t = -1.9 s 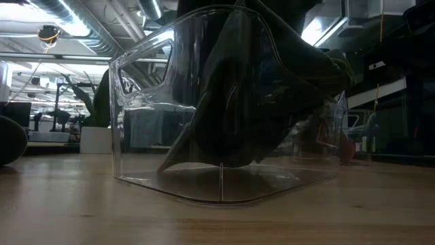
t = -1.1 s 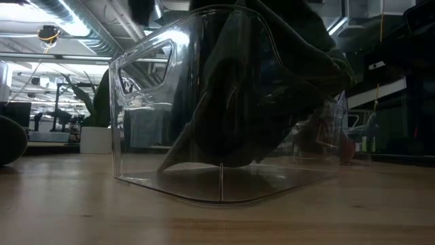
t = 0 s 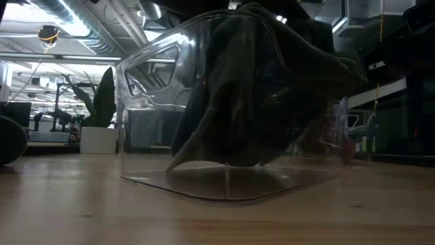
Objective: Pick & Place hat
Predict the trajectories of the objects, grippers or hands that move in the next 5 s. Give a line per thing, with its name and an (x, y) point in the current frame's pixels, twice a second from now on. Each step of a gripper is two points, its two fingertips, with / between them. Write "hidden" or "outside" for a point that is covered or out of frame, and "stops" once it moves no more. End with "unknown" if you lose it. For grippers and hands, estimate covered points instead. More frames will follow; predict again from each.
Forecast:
clear plastic bin: (232, 108) (237, 108) (240, 108) stops
dark green cloth hat: (264, 89) (273, 89) (278, 88) stops
dark green cloth hat: (251, 76) (258, 72) (265, 71) (268, 71) stops
dark green cloth hat: (8, 141) (8, 141) (8, 141) (8, 141) (8, 141) (8, 141) (8, 141) (8, 141) (29, 131) (101, 80) (135, 75)
robot's left gripper: (298, 32)/(303, 20) outside outside outside outside outside outside outside outside (119, 46)/(119, 46) (136, 26)/(136, 26)

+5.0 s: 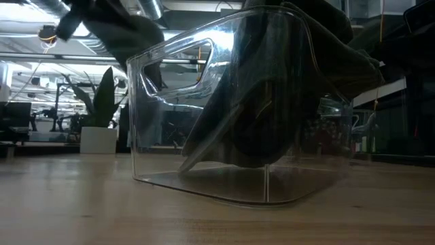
dark green cloth hat: (135, 75) (150, 99) (142, 115) (133, 123) (134, 125) (135, 133) (132, 141) (129, 147) stops
robot's left gripper: (136, 26)/(136, 26) (137, 57)/(138, 56) (122, 94)/(123, 92) (110, 117)/(115, 106) (114, 119)/(120, 96) (104, 131)/(102, 109) (55, 158)/(38, 136) (80, 104)/(49, 78) (133, 77)/(110, 75) (154, 109)/(132, 111) (149, 117)/(123, 115)

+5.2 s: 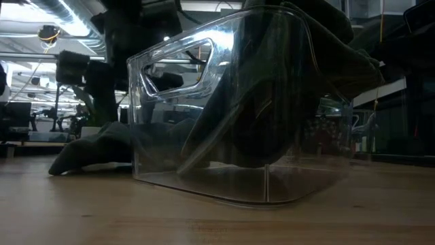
dark green cloth hat: (129, 147) (135, 150) (136, 151) (126, 146) (139, 110) (178, 35) (189, 10) (214, 7) (233, 10) (246, 22) (254, 32)
robot's left gripper: (148, 121)/(120, 120) (157, 150)/(130, 151) (144, 156)/(133, 157) (126, 150)/(125, 150) (138, 107)/(138, 107) (169, 40)/(169, 40) outside outside outside outside (245, 4)/(244, 4)

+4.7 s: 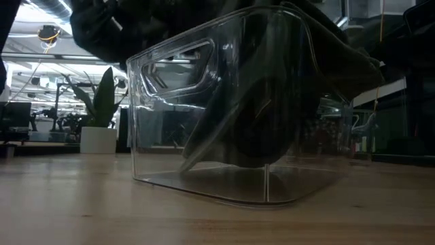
clear plastic bin: (242, 108) (242, 108) (242, 108) (235, 105) (226, 109) stops
dark green cloth hat: (281, 88) (281, 88) (281, 88) (275, 87) (264, 88) (262, 89) stops
dark green cloth hat: (266, 74) (266, 75) (265, 76) (259, 77) (249, 80) (247, 81) (247, 81) (247, 83) stops
dark green cloth hat: (250, 29) (256, 34) (261, 39) (260, 40) (252, 37) (250, 37) (250, 37) (258, 40) (268, 44) stops
robot's left gripper: outside (245, 9)/(244, 9) (251, 30)/(251, 30) (247, 58)/(245, 56) (237, 65)/(229, 60) (222, 14)/(212, 2) outside outside (259, 40)/(259, 40) (265, 3)/(264, 3) (285, 7)/(285, 6)

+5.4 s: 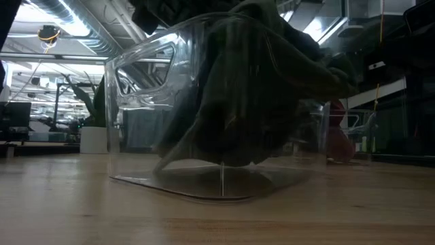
dark green cloth hat: (262, 52) (266, 44) stops
robot's left gripper: (283, 63)/(283, 63) outside (195, 5)/(195, 5) (136, 57)/(136, 57) (123, 56)/(122, 56) (115, 56)/(115, 55) (118, 62)/(118, 61) stops

